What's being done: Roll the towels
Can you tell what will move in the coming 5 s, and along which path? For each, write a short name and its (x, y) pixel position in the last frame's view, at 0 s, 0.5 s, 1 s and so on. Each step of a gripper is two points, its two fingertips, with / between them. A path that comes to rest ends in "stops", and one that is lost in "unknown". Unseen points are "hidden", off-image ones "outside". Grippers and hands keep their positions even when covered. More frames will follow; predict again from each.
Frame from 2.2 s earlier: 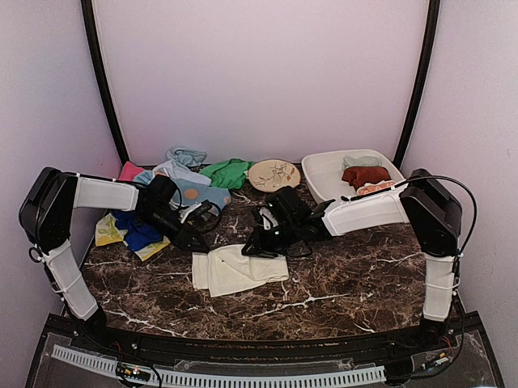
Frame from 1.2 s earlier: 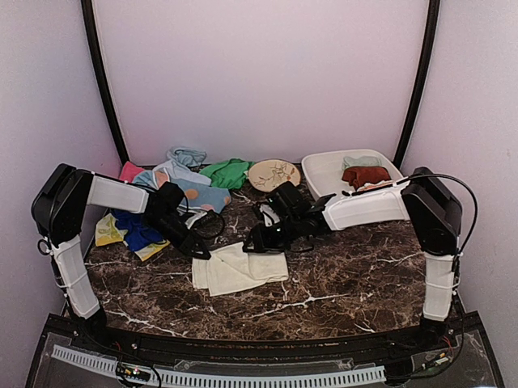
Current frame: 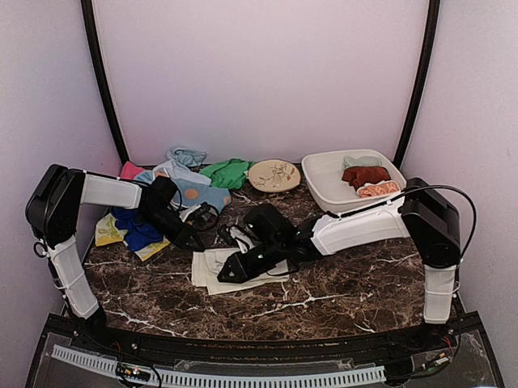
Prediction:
cream towel: (237, 268) (237, 268) (237, 268) (238, 266) (239, 263) (238, 262) (235, 262) (229, 263) (228, 260) stops
robot's left gripper: (202, 249)/(204, 249) (197, 243)/(201, 245) (205, 250)/(209, 252) (213, 247)/(214, 247) (212, 244)/(212, 244) (210, 238)/(211, 238) (202, 241)/(203, 241) (195, 250)/(195, 251) (198, 241)/(199, 241) (195, 234)/(196, 234) (192, 238)/(193, 239)
robot's right gripper: (219, 280)/(224, 278) (237, 285)/(244, 283) (262, 263)/(268, 263) (261, 261)/(267, 261) (262, 261)/(268, 262) (263, 267)/(270, 268) (262, 268)/(270, 268) (261, 255)/(270, 256) (259, 248)/(268, 249) (262, 251)/(272, 253) (265, 255)/(275, 257)

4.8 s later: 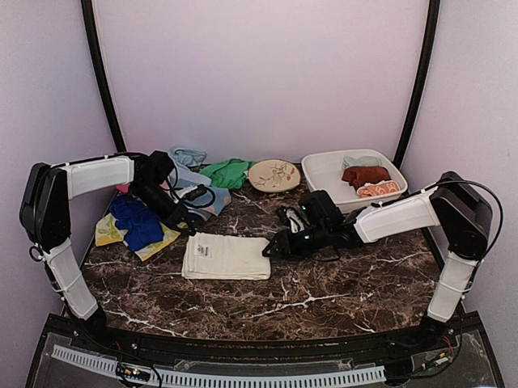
cream towel: (226, 257) (223, 259) (223, 259) (227, 262) (236, 263) (245, 265) (254, 268) (260, 270) (259, 271) (261, 269) (266, 262)
robot's left gripper: (193, 233)/(193, 233) (185, 244)/(189, 247) (180, 223)/(190, 232) (193, 257)/(198, 264) (208, 243)/(213, 251) (192, 211)/(203, 232) (201, 240)/(209, 259) (209, 238)/(216, 255) (218, 243)/(224, 261) (222, 249)/(227, 265) (228, 227)/(234, 245)
robot's right gripper: (264, 253)/(273, 255) (265, 256)/(275, 257) (239, 237)/(248, 239) (248, 256)/(255, 258) (267, 274)/(275, 276) (251, 259)/(258, 260) (271, 268)/(277, 270) (271, 269)/(276, 271) (268, 294)/(272, 296) (268, 291)/(273, 293) (278, 269)/(286, 269)

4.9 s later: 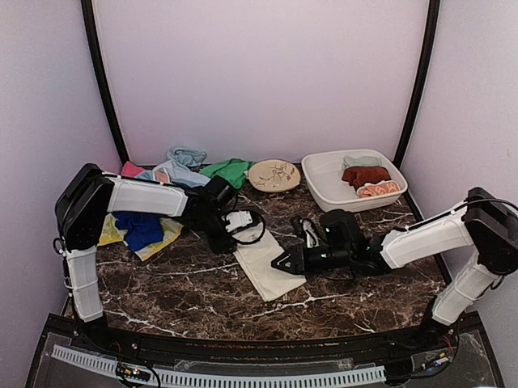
cream towel: (266, 263) (265, 260) (260, 263) (260, 263) (251, 255) (250, 251) stops
robot's left gripper: (227, 233)/(233, 250) (237, 226)/(242, 242) (204, 202)/(212, 215) (204, 220)/(211, 237) (195, 225)/(199, 252) (222, 277)/(215, 297) (231, 269)/(226, 288) (231, 271)/(228, 284) (230, 274)/(229, 275) stops
robot's right gripper: (272, 265)/(279, 266) (278, 283)/(285, 282) (259, 276)/(268, 276) (251, 248)/(256, 249) (242, 241)/(246, 243) (239, 232)/(249, 236) (286, 192)/(310, 199) (290, 244)/(309, 231) (280, 283)/(294, 254) (257, 295)/(265, 262) (250, 288)/(254, 266)

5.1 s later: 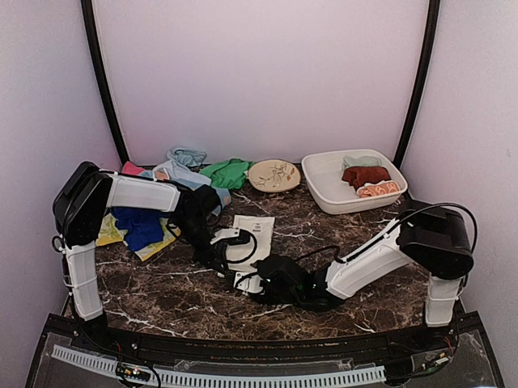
robot's left gripper: (227, 272)/(226, 272) (225, 263)/(224, 269) (201, 261)/(201, 271) (229, 255)/(227, 269) (229, 268)/(229, 273) (229, 271)/(229, 273) (225, 268)/(225, 269) (225, 268)/(226, 269) (226, 268)/(226, 269) (226, 268)/(226, 268) (216, 261)/(219, 264)
robot's right gripper: (249, 284)/(252, 266) (247, 275)/(248, 273) (248, 275)/(249, 275) (249, 278)/(249, 278) (249, 281)/(249, 281) (247, 277)/(254, 275) (283, 242)/(312, 231) (277, 280)/(293, 251) (241, 288)/(241, 265) (241, 273)/(242, 257) (245, 272)/(246, 271)

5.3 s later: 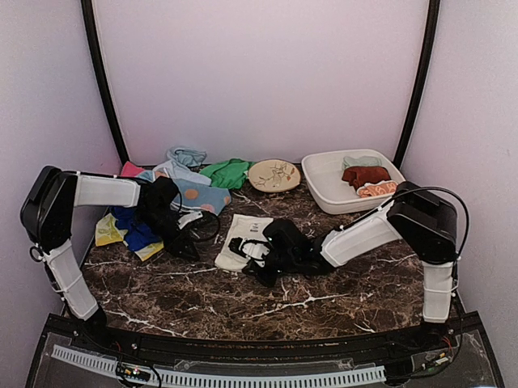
robot's left gripper: (197, 254)/(199, 259) (218, 257)/(216, 270) (229, 257)/(227, 269) (230, 262)/(229, 264) (227, 270)/(226, 272) (226, 273)/(225, 274) (225, 272)/(225, 273) (218, 263)/(216, 268) (196, 246)/(195, 255) (225, 253)/(223, 267) (225, 269)/(224, 273)
robot's right gripper: (245, 270)/(245, 269) (244, 266)/(245, 266) (244, 270)/(245, 269) (246, 271)/(248, 269) (278, 265)/(289, 251) (245, 296)/(248, 273) (237, 277)/(238, 266) (236, 272)/(237, 268) (240, 268)/(241, 266) (237, 268)/(238, 268) (237, 273)/(238, 273)

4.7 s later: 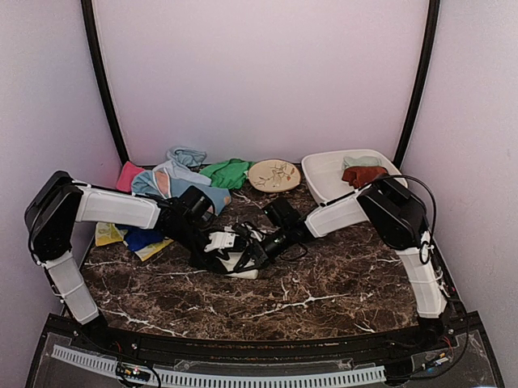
cream towel: (240, 252) (241, 255) (239, 252) (238, 251) (238, 250) (236, 252) (233, 260) (232, 267) stops
robot's left gripper: (227, 258)/(225, 271) (227, 270)/(227, 272) (225, 268)/(225, 270) (225, 268)/(225, 269) (224, 267)/(225, 269) (199, 247)/(199, 255) (205, 253)/(201, 269) (223, 273)/(218, 288) (221, 279)/(221, 281) (225, 276)/(225, 278) (225, 276)/(225, 277)
robot's right gripper: (236, 272)/(238, 272) (240, 272)/(242, 272) (262, 269)/(270, 258) (240, 283)/(241, 268) (238, 267)/(238, 265) (238, 265)/(238, 263) (232, 269)/(232, 268) (231, 283)/(231, 283) (232, 279)/(235, 278) (256, 265)/(278, 243) (266, 248)/(290, 225)

